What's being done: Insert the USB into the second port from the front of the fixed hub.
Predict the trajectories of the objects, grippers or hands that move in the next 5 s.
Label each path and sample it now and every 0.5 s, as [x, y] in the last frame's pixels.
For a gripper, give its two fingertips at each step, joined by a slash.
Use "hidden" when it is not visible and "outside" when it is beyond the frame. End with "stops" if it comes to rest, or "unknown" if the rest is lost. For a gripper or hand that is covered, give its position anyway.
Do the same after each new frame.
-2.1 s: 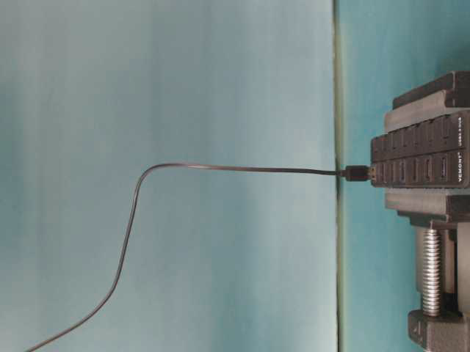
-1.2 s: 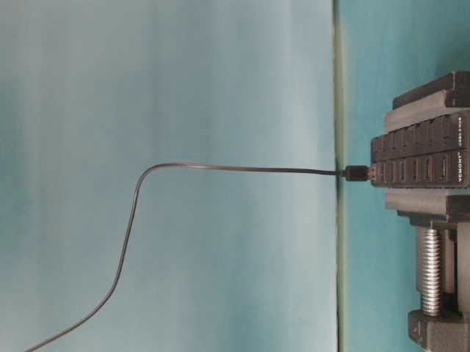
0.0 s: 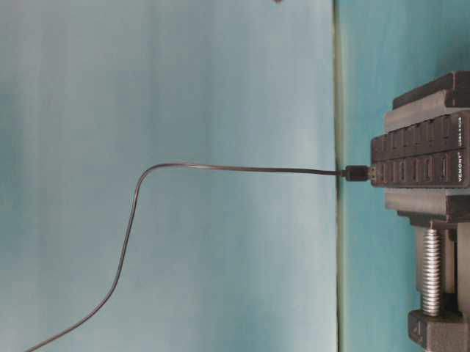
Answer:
black robot gripper: [279, 1]/[277, 1] [298, 38]/[296, 37] [317, 83]/[315, 82] [326, 116]/[324, 115] [334, 140]/[332, 139] [339, 151]/[337, 152] [347, 156]/[328, 152] [358, 171]/[336, 165] [362, 181]/[343, 175] [352, 182]/[346, 179] [350, 185]/[347, 181]

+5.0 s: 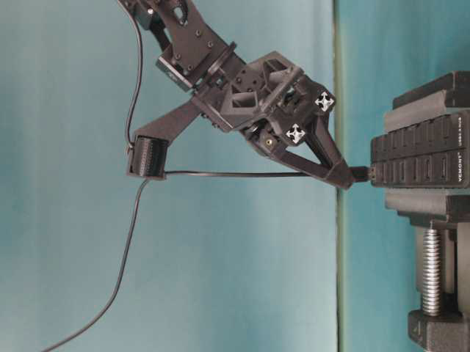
black USB plug with cable: [359, 174] [358, 171] [326, 171] [308, 169] [306, 169] [307, 169] [346, 171] [385, 172] [396, 171] [400, 169] [403, 170]
black robot gripper: [350, 185]/[347, 181] [348, 179]/[346, 176] [313, 179]/[312, 175] [295, 179]/[294, 175] [291, 180]/[290, 176] [290, 181]/[290, 177] [330, 183]/[327, 179] [369, 186]/[365, 181] [380, 185]/[377, 180] [386, 184]/[382, 179] [389, 186]/[384, 180]

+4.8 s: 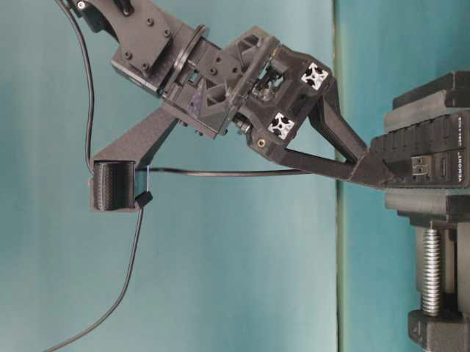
black USB plug with cable: [403, 168] [402, 173] [403, 175] [404, 173] [404, 168] [406, 166] [409, 167] [412, 170] stops
black robot gripper: [389, 183]/[385, 178] [388, 190]/[383, 184] [387, 191]/[383, 185] [388, 189]/[383, 183] [388, 183]/[384, 178] [392, 180]/[388, 175] [397, 182]/[392, 177] [401, 186]/[396, 181] [404, 186]/[399, 181] stops

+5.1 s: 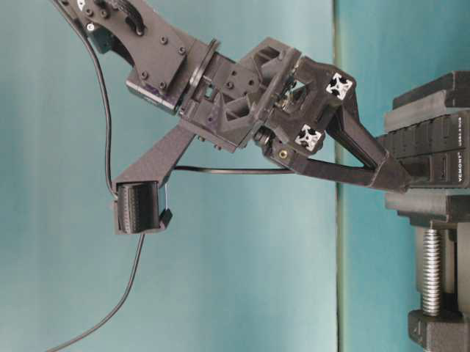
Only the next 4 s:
black robot gripper: [408, 187]/[402, 182] [420, 189]/[396, 179] [426, 188]/[393, 177] [412, 168]/[381, 162] [358, 124]/[333, 128] [329, 92]/[308, 102] [308, 74]/[290, 88] [305, 68]/[288, 83] [306, 67]/[289, 82]

